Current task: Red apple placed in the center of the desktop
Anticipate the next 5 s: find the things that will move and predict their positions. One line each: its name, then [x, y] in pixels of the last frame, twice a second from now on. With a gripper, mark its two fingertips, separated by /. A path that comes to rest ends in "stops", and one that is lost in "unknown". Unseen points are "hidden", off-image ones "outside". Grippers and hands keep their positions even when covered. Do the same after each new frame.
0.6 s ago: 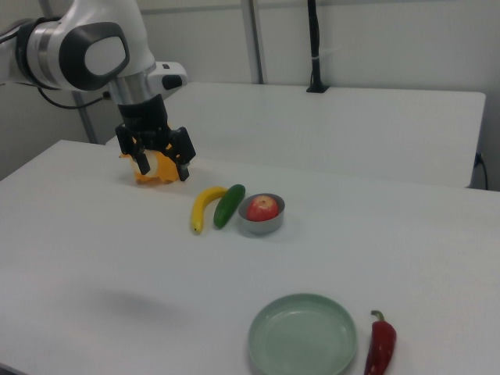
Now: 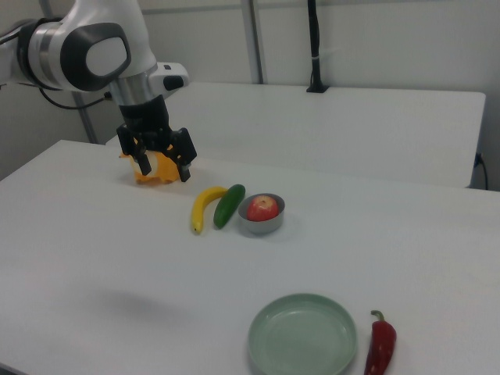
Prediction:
red apple: [262, 211] [262, 211] [262, 211] [262, 211] [262, 211] [262, 210] [260, 199] [258, 178] [215, 195] [185, 215] [182, 241]
gripper: [185, 180]/[150, 175] [196, 189]/[161, 184] [243, 181]/[211, 176] [270, 198]/[240, 190] [275, 206]/[245, 199] [275, 213]/[247, 206] [273, 212]/[251, 206] [272, 174]/[248, 170] [232, 167]/[206, 161] [196, 228]/[168, 221] [195, 261]/[169, 255]

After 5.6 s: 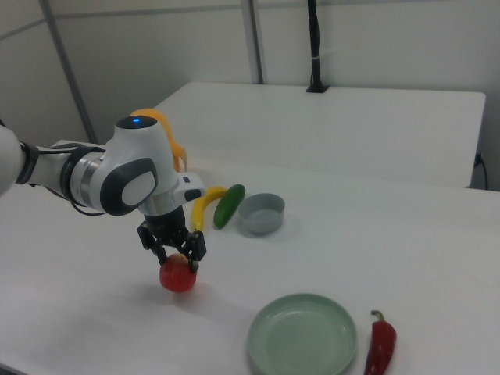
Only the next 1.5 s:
red apple: [178, 273] [176, 282] [174, 286] [172, 288]
gripper: [195, 271]/[167, 265] [199, 257]/[166, 249] [190, 185]/[158, 175] [168, 166]/[138, 154]

